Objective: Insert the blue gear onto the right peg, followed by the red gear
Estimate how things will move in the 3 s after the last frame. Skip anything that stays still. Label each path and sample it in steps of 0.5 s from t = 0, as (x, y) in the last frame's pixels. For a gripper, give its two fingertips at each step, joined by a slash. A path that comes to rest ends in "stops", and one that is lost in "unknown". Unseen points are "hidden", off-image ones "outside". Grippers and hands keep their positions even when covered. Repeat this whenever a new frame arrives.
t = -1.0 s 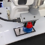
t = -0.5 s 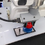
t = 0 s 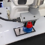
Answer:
red gear: (29, 25) (29, 25) (29, 25) (29, 25) (29, 25) (29, 24) (29, 26)
robot gripper: (26, 26)/(33, 24) (26, 26)/(33, 24) (26, 26)/(32, 25) (26, 26)/(32, 25) (26, 26)/(33, 25) (26, 25)/(33, 23) (25, 27)/(32, 26)

